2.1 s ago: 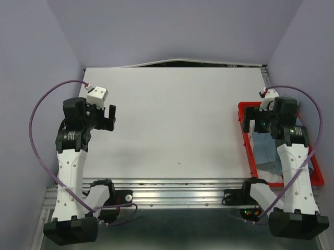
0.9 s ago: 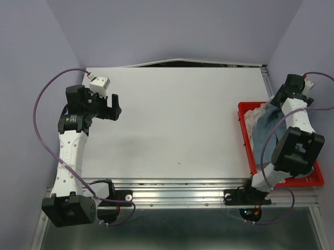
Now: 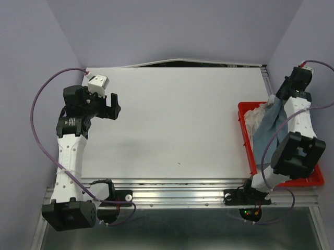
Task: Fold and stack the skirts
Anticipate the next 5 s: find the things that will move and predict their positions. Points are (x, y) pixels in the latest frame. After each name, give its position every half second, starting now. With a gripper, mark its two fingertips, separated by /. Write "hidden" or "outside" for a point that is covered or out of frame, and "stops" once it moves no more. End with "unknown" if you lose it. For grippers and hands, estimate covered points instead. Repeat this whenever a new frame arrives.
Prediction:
blue denim skirt: (278, 136) (258, 123) (219, 121) (209, 158) (210, 157) (210, 157) (210, 157) (210, 157) (210, 157) (206, 155) (193, 154)
robot's left gripper: (103, 102)/(120, 107) (106, 102)/(123, 106) (110, 94)/(126, 99) (126, 105)/(138, 115) (173, 117)/(179, 128) (190, 123)/(194, 134) (189, 128)/(193, 137) (187, 123)/(191, 134) (188, 129)/(190, 136) (175, 127)/(175, 127) (156, 130)/(156, 130)
robot's right gripper: (285, 94)/(285, 95) (281, 46)/(281, 46) (257, 63)/(257, 62) (226, 133)/(231, 133) (238, 129)/(238, 129) (241, 129)/(241, 129) (241, 128)/(241, 128) (241, 128)/(241, 128) (240, 128)/(240, 128) (240, 126)/(240, 126) (224, 127)/(224, 127)

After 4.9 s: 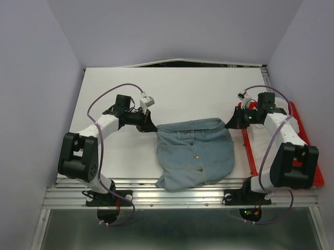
blue denim skirt: (194, 154) (190, 153) (190, 153) (190, 153) (190, 153) (190, 148) stops
robot's left gripper: (157, 129)/(157, 129) (145, 117)/(153, 127) (150, 112)/(157, 123) (159, 121)/(164, 133) (157, 125)/(160, 133) (157, 128)/(157, 128) (155, 120)/(157, 127) (149, 115)/(154, 122) (149, 125)/(158, 130) (153, 124)/(161, 127) (157, 126)/(159, 127)
robot's right gripper: (226, 127)/(226, 127) (219, 119)/(232, 116) (203, 115)/(210, 110) (204, 117)/(207, 115) (203, 117)/(203, 117) (209, 105)/(209, 105) (210, 106)/(210, 106) (211, 108)/(211, 108) (209, 107)/(212, 106) (207, 108)/(216, 107) (205, 116)/(210, 115)

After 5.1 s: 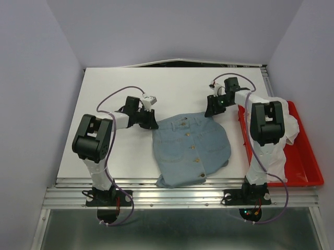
blue denim skirt: (190, 149) (187, 140) (179, 114) (184, 122) (187, 149) (184, 142) (183, 141) (182, 139) (177, 136) (164, 128) (163, 129)
robot's left gripper: (156, 126)/(158, 127) (153, 117)/(153, 117) (142, 91)/(142, 91) (135, 103)/(135, 103) (132, 117)/(133, 117) (121, 93)/(133, 94) (125, 105)/(137, 108) (151, 136)/(156, 138) (150, 120)/(152, 121) (145, 94)/(153, 96) (139, 114)/(146, 118)
robot's right gripper: (205, 116)/(209, 115) (213, 101)/(213, 101) (222, 83)/(222, 83) (236, 88)/(236, 88) (236, 102)/(236, 102) (210, 84)/(221, 84) (213, 95)/(223, 92) (215, 135)/(221, 131) (209, 154)/(213, 148) (174, 144)/(179, 138) (196, 129)/(201, 125)

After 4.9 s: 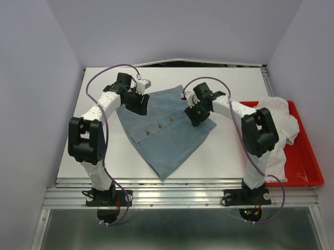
blue denim skirt: (164, 128) (161, 137) (160, 143) (160, 143) (160, 143) (160, 143) (160, 143) (163, 139) (167, 138) (169, 145) (169, 145)
robot's left gripper: (139, 110)/(147, 114) (140, 119)/(147, 123) (144, 126)/(149, 131) (137, 85)/(143, 92) (135, 94)/(138, 100) (135, 97)/(138, 103) (135, 101)/(135, 101) (135, 92)/(135, 92) (134, 103)/(134, 103) (140, 137)/(141, 142) (138, 135)/(139, 141)
robot's right gripper: (194, 125)/(199, 121) (193, 150)/(195, 146) (188, 161)/(190, 157) (192, 105)/(196, 102) (194, 111)/(198, 108) (194, 111)/(198, 107) (196, 109)/(196, 109) (200, 103)/(200, 103) (205, 104)/(205, 104) (209, 133)/(217, 119) (201, 139)/(204, 127)

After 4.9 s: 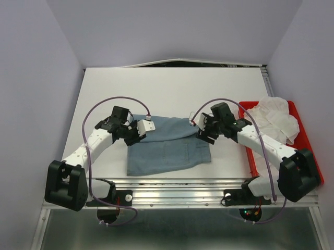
blue denim skirt: (169, 145) (169, 145) (168, 143) (165, 135) (165, 134) (165, 136) (164, 142) (162, 135) (161, 129) (161, 137) (162, 139)
robot's left gripper: (138, 136)/(140, 141) (136, 138)/(137, 143) (135, 140)/(135, 140) (135, 122)/(135, 122) (133, 115)/(133, 115) (127, 130)/(127, 130) (128, 157)/(128, 157) (131, 144)/(131, 144) (126, 123)/(126, 123) (126, 150)/(126, 151) (128, 131)/(130, 138)
robot's right gripper: (202, 138)/(205, 126) (203, 132)/(204, 128) (204, 130)/(204, 130) (203, 120)/(203, 120) (200, 112)/(200, 112) (202, 119)/(202, 119) (203, 150)/(203, 150) (199, 144)/(199, 144) (197, 127)/(197, 127) (202, 147)/(202, 147) (199, 143)/(202, 136)

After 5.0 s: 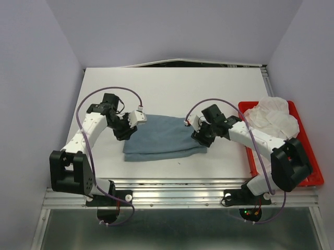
blue denim skirt: (162, 139) (162, 139) (154, 131) (154, 131) (154, 131) (154, 131) (154, 131) (154, 131) (157, 133) stops
robot's left gripper: (128, 133)/(130, 139) (134, 131)/(136, 136) (139, 148)/(140, 150) (166, 126)/(169, 131) (174, 114)/(177, 118) (176, 112)/(180, 117) (178, 116)/(182, 121) (180, 120)/(180, 120) (185, 116)/(185, 116) (185, 123)/(185, 123) (186, 123)/(186, 123)
robot's right gripper: (200, 144)/(203, 136) (199, 144)/(200, 141) (186, 118)/(188, 114) (201, 98)/(203, 98) (190, 119)/(194, 120) (188, 116)/(192, 118) (188, 117)/(190, 118) (189, 118)/(189, 118) (189, 118)/(189, 118) (191, 118)/(191, 118) (194, 116)/(199, 119)

